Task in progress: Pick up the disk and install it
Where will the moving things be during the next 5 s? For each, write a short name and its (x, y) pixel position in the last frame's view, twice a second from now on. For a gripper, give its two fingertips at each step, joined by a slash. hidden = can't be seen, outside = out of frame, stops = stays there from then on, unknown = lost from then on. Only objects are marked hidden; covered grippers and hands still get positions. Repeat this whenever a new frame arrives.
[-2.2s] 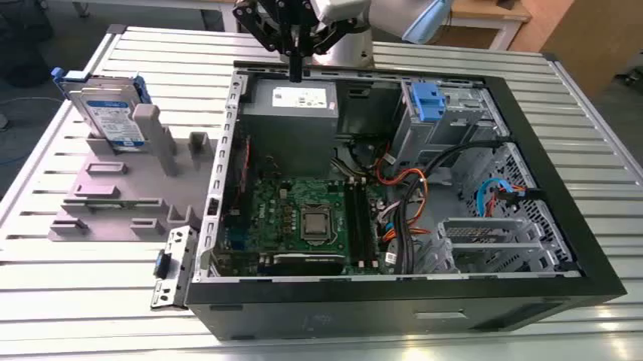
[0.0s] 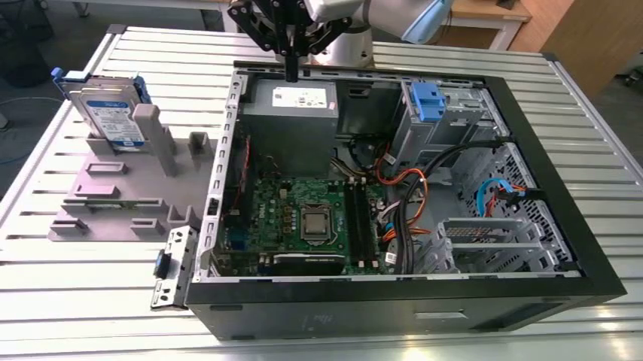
gripper: (295, 79)/(294, 79) (291, 79)/(291, 79) (285, 79)/(285, 79) (280, 79)/(280, 79) (275, 80)/(275, 80) (272, 80)/(271, 80) (268, 80)/(268, 80) (267, 80)/(267, 80) (266, 80)/(266, 80) (263, 80)/(263, 80) (260, 80)/(260, 80)

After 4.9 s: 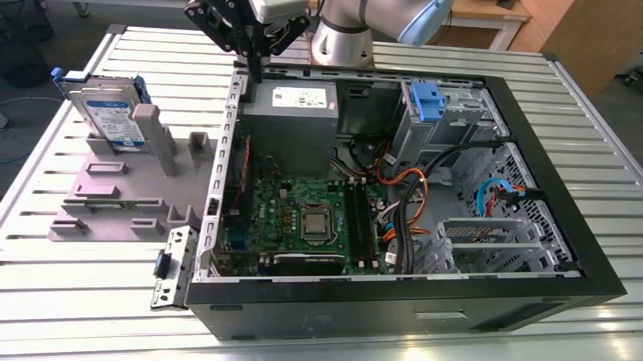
gripper: (261, 80)/(260, 80) (258, 80)/(258, 80) (255, 80)/(255, 80) (252, 80)/(252, 80) (249, 80)/(249, 80) (247, 80)/(247, 80) (245, 80)/(245, 80) (244, 80)/(243, 80) stops

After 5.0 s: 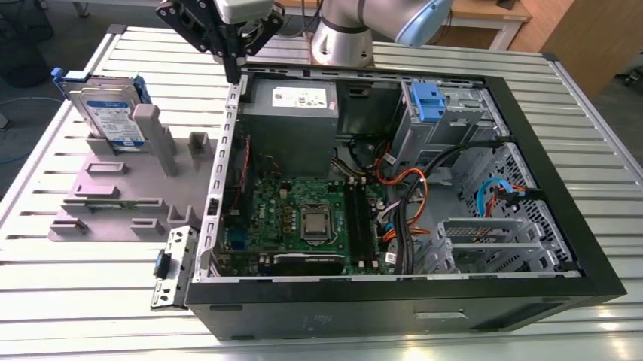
gripper: (239, 80)/(238, 80) (237, 80)/(237, 80) (235, 80)/(235, 80) (234, 80)/(234, 80) (232, 80)/(232, 80) (231, 80)/(231, 80) (231, 80)/(230, 80) (229, 80)/(229, 80) stops

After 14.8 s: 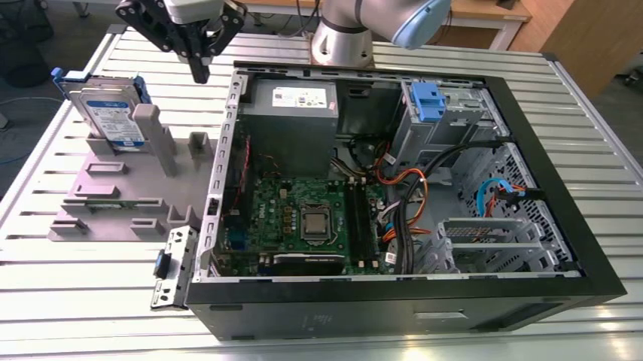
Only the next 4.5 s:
gripper: (206, 80)/(206, 80) (204, 81)/(204, 81) (203, 81)/(203, 81) (203, 81)/(202, 81) (202, 80)/(201, 80) (199, 77)/(198, 77) (186, 72)/(186, 72) (169, 70)/(169, 70) (154, 69)/(154, 69) (142, 68)/(142, 68)

